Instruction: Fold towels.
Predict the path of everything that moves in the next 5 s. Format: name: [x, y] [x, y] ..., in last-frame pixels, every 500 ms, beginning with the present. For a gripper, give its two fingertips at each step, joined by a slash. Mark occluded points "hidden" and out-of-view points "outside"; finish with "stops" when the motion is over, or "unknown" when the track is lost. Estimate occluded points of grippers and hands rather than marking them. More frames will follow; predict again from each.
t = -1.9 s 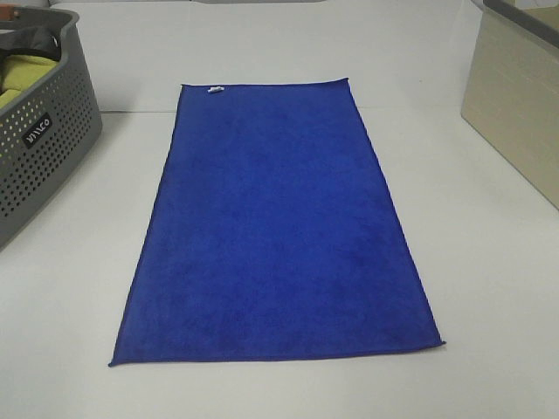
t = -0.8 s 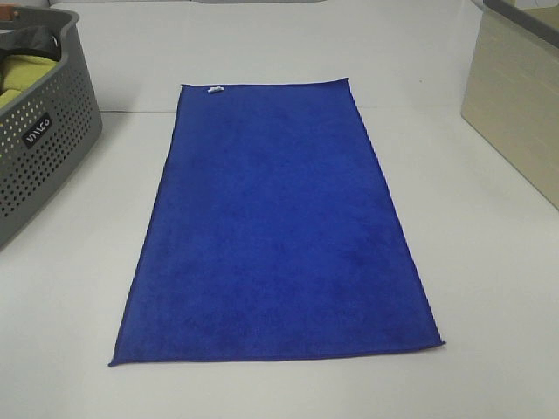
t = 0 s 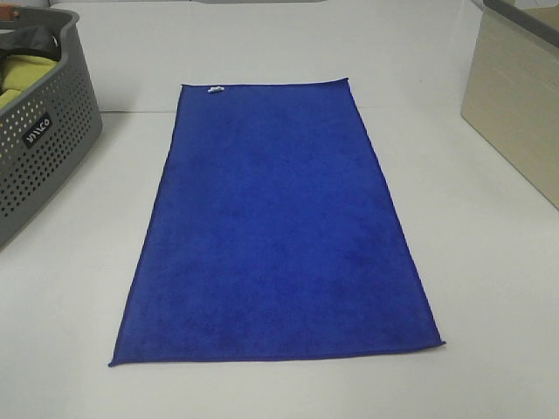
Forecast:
left gripper: outside outside outside outside outside outside [95, 231]/[53, 254] [119, 272]/[79, 293] [143, 299]/[100, 313] [148, 298]/[108, 315] [164, 298]/[129, 317]
right gripper: outside outside outside outside outside outside [490, 210]/[557, 230] [436, 243]/[493, 267] [427, 262]/[481, 285] [409, 276]/[459, 301] [370, 281]/[417, 306]

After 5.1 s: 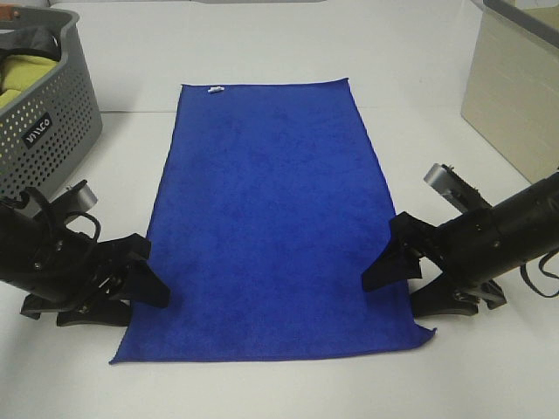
blue towel: [273, 232] [273, 232] [271, 238] [268, 271] [271, 213] [272, 182] [264, 162] stops
left gripper: [167, 298]/[132, 317] [162, 315]/[155, 322] [141, 326]/[137, 333] [106, 392]/[101, 402] [138, 251]/[134, 257] [178, 156]/[173, 162] [175, 101]/[171, 107] [192, 109]/[186, 114] [196, 115]/[168, 127] [194, 150]/[162, 168] [174, 166]/[136, 184]
right gripper: [364, 282]/[411, 306] [385, 300]/[394, 306] [410, 323]/[415, 328] [434, 381]/[441, 387] [415, 244]/[419, 251] [385, 131]/[389, 135] [356, 99]/[360, 103] [346, 111]/[353, 115] [336, 117]/[371, 130] [348, 122]/[388, 141] [357, 145]/[399, 164]

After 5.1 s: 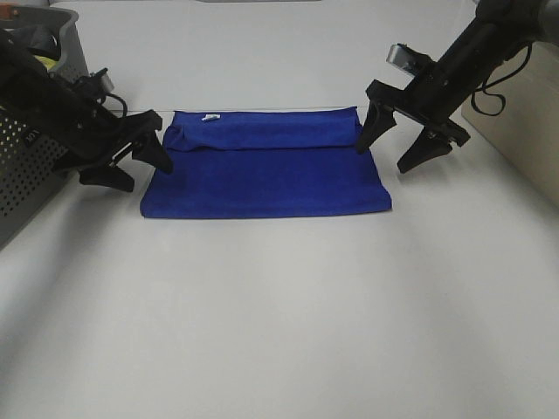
blue towel: [266, 166] [266, 166] [267, 171] [266, 185] [265, 199] [263, 192] [260, 173] [259, 168] [267, 169] [265, 168] [253, 167]
left gripper: [171, 168]/[133, 186] [188, 179]/[148, 193] [197, 187]/[161, 197] [181, 203]/[159, 210] [166, 219]/[156, 223] [166, 198]/[160, 201] [175, 152]/[170, 155] [189, 137]/[161, 148] [185, 145]/[143, 161] [174, 149]/[140, 164] [164, 151]/[146, 160]
right gripper: [358, 148]/[400, 168] [354, 172]/[394, 189] [353, 184]/[386, 196] [366, 203]/[387, 210] [378, 221]/[388, 225] [377, 206]/[382, 207] [365, 167]/[371, 168] [352, 153]/[374, 163] [349, 139]/[391, 154] [351, 131]/[398, 146] [352, 132]/[399, 147]

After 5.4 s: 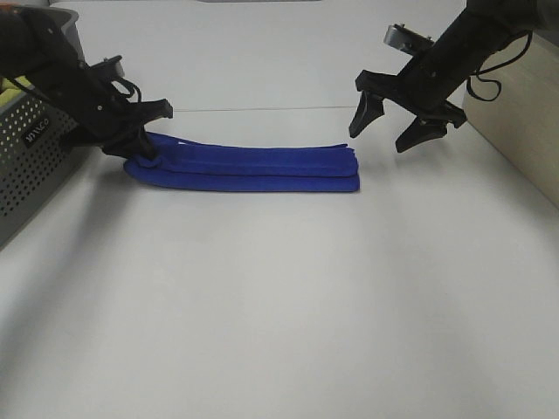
blue towel: [244, 167] [264, 159] [285, 152] [288, 158] [292, 164] stops
left gripper: [155, 153]/[151, 157] [219, 123]/[214, 127] [283, 93]/[278, 97] [286, 56]/[269, 70] [290, 18]/[260, 42] [269, 12]/[238, 37] [245, 12]/[215, 36] [215, 10]/[183, 30] [177, 8]/[140, 18] outside outside
right gripper: [352, 133]/[399, 148] [352, 135]/[400, 151] [352, 138]/[400, 154] [338, 114]/[384, 137] [325, 90]/[368, 121] [304, 106]/[343, 138] [281, 127]/[316, 160] [291, 118]/[329, 149] [338, 75]/[388, 100] [434, 7]/[474, 12] [527, 120]/[557, 148]

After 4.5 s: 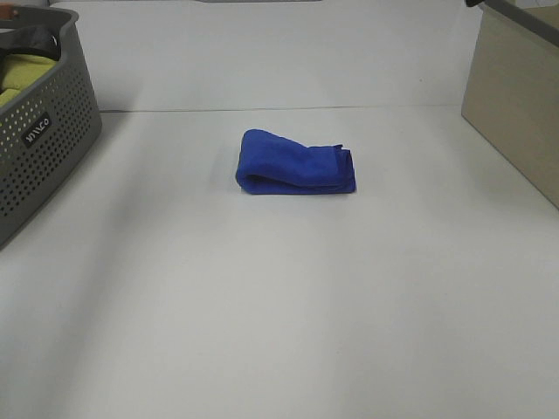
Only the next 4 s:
right gripper: [428, 0]/[468, 3] [521, 112]/[553, 139] outside outside outside outside outside outside outside

